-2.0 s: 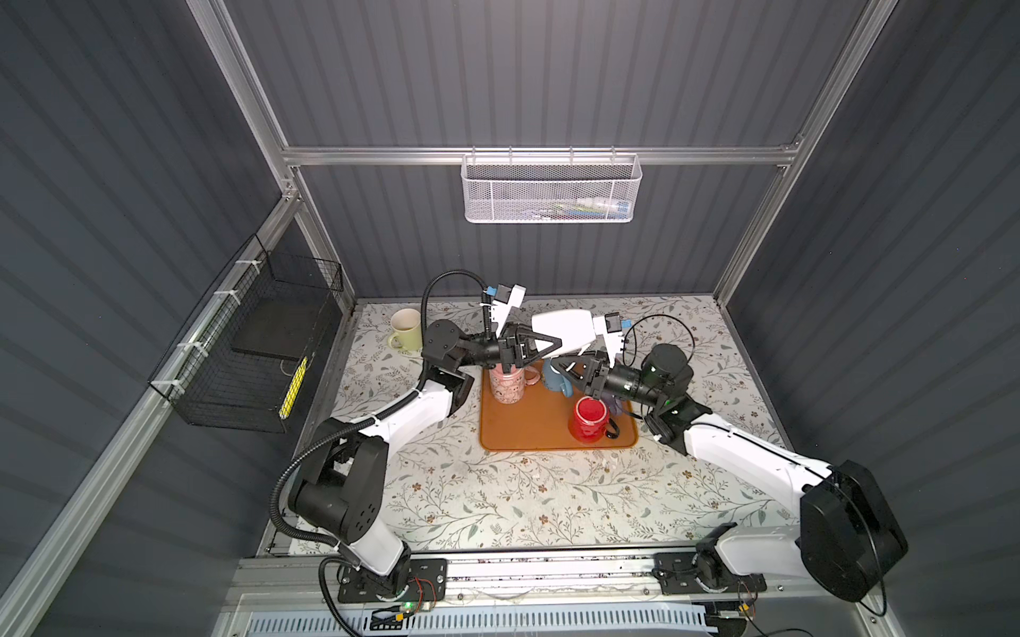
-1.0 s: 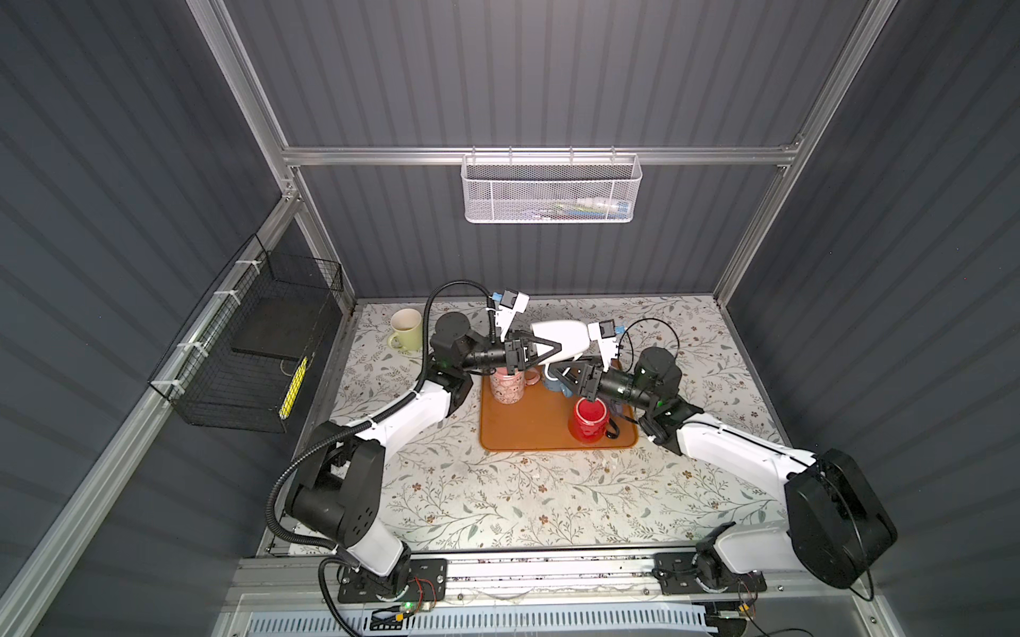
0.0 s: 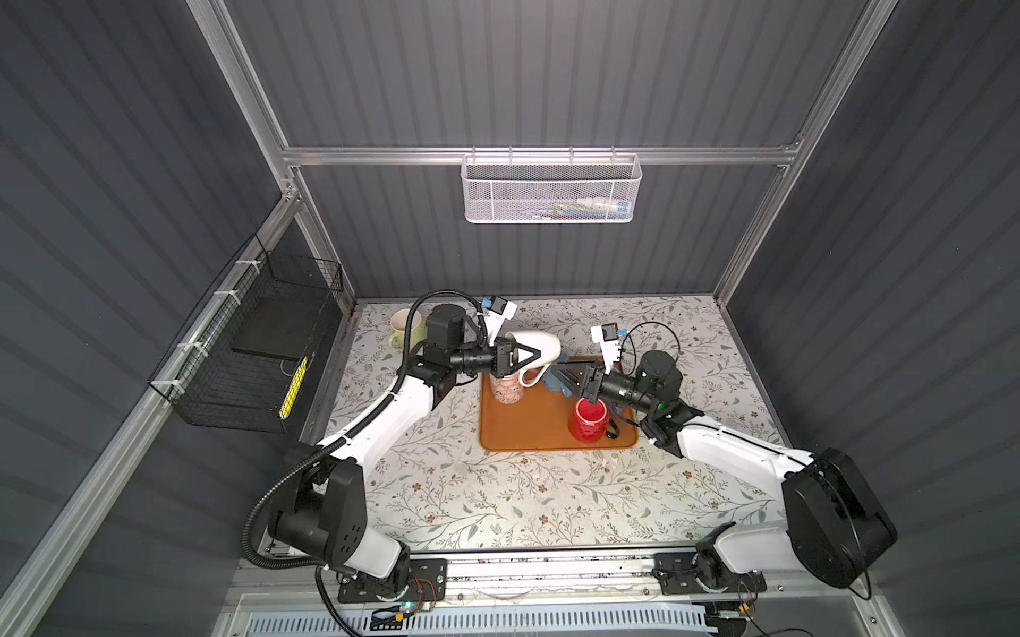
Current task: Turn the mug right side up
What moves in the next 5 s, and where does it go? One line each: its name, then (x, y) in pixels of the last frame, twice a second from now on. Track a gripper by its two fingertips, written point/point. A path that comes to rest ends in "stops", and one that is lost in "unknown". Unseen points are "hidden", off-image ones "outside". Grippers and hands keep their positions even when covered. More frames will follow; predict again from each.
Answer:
white mug: (534, 350) (520, 336) (473, 333) (463, 333) (452, 333) (441, 333) stops
robot's left gripper: (539, 353)/(540, 354) (525, 339)/(527, 340) (486, 334)/(489, 335) (462, 328)/(465, 329) (451, 329)/(453, 329) (453, 335)/(455, 336) (454, 339)/(456, 339) (453, 338)/(456, 339) (451, 334)/(456, 336) stops

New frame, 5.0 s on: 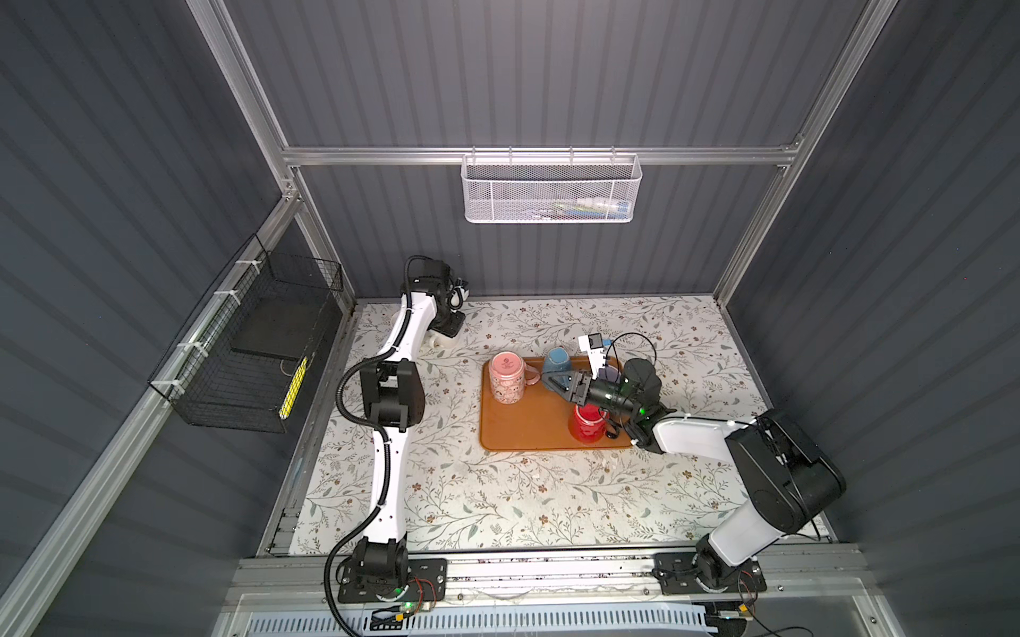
red mug: (591, 420) (591, 420) (591, 420) (591, 420) (591, 420) (591, 420) (591, 420) (589, 420) (582, 420) (562, 419) (557, 419)
robot's left gripper: (446, 328)/(456, 332) (447, 326)/(458, 331) (443, 308)/(460, 315) (442, 279)/(468, 291) (464, 303)/(494, 318) (500, 353)/(526, 366) (516, 366)/(542, 381) stops
robot's right gripper: (542, 377)/(546, 376) (542, 377)/(546, 376) (541, 378)/(547, 376) (544, 383)/(552, 379) (567, 391)/(585, 379) (590, 422)/(612, 409) (590, 426)/(613, 415) (588, 422)/(613, 413) (579, 423)/(602, 415) (557, 430)/(578, 422) (565, 437)/(587, 426)

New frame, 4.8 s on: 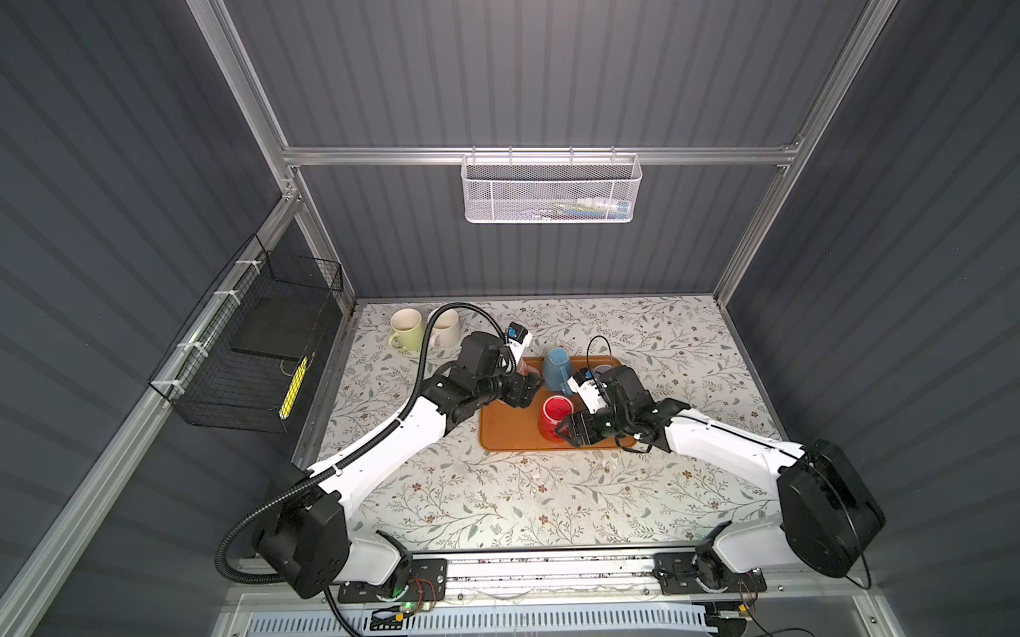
red mug: (558, 419) (556, 419) (555, 419) (549, 415) (546, 413) (545, 412) (545, 412) (545, 412) (545, 412) (549, 406) (556, 396)

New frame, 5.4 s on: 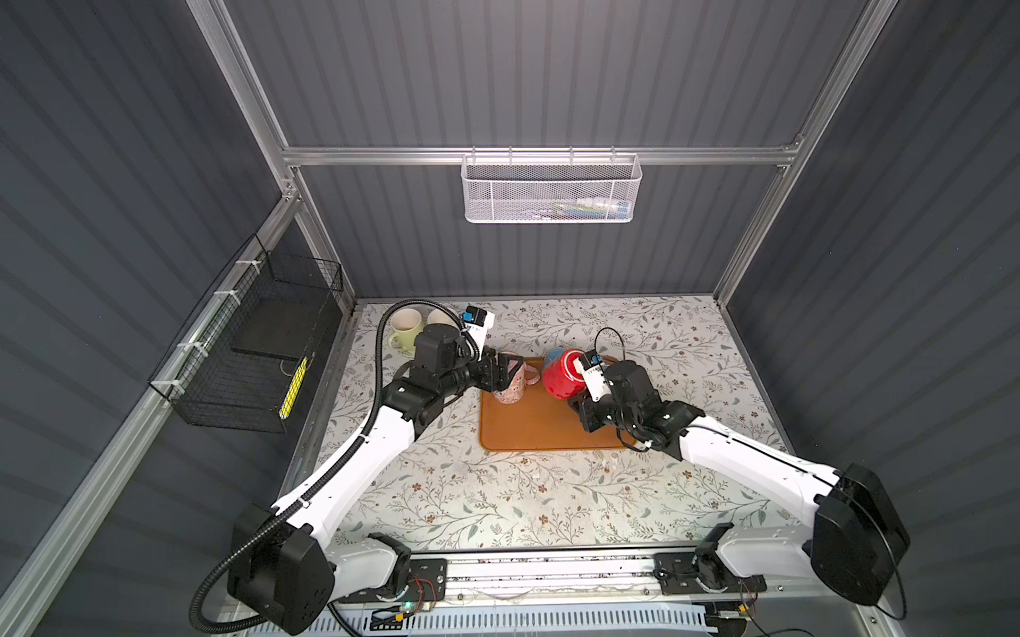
red mug: (566, 376) (583, 360) (590, 349) (587, 344) (583, 341) (580, 338) (578, 336) (577, 336) (576, 339) (569, 343) (555, 346)
robot's left gripper: (497, 353)/(523, 360) (519, 341)/(540, 350) (545, 341)/(555, 351) (561, 349)/(567, 358) (575, 340)/(576, 347) (579, 343)/(579, 347) (579, 343)/(579, 346) (579, 344)/(579, 346) (579, 346)/(579, 347) (576, 349)/(576, 350) (565, 350)/(565, 351)
robot's right gripper: (570, 401)/(575, 398) (581, 387)/(586, 384) (584, 377)/(589, 375) (580, 372)/(584, 370) (576, 370)/(580, 367) (571, 364)/(574, 362) (565, 365)/(568, 363) stops

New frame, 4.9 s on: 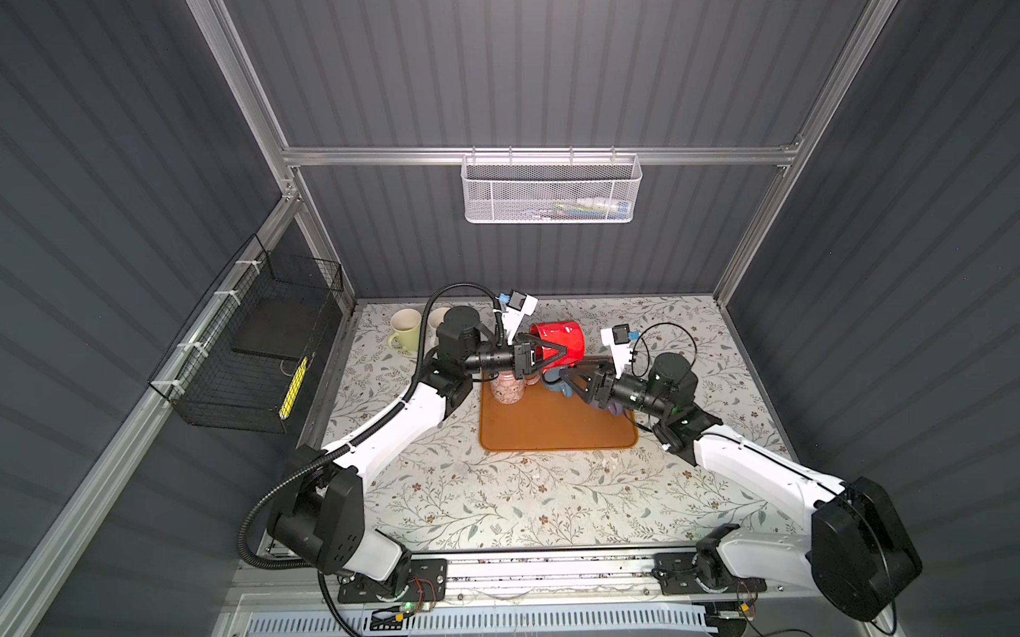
red mug: (556, 346) (548, 346) (535, 336) (514, 321) (489, 314) (477, 307) (477, 313) (477, 319) (477, 327) stops
robot's left gripper: (566, 350)/(567, 351) (557, 349)/(559, 350) (546, 345)/(548, 346) (520, 323)/(522, 324) (500, 307)/(502, 308) (487, 312)/(489, 313) (481, 317)/(483, 318) (487, 319)/(489, 320) (493, 322)/(495, 323) (490, 330)/(492, 330) (490, 332)/(492, 332)

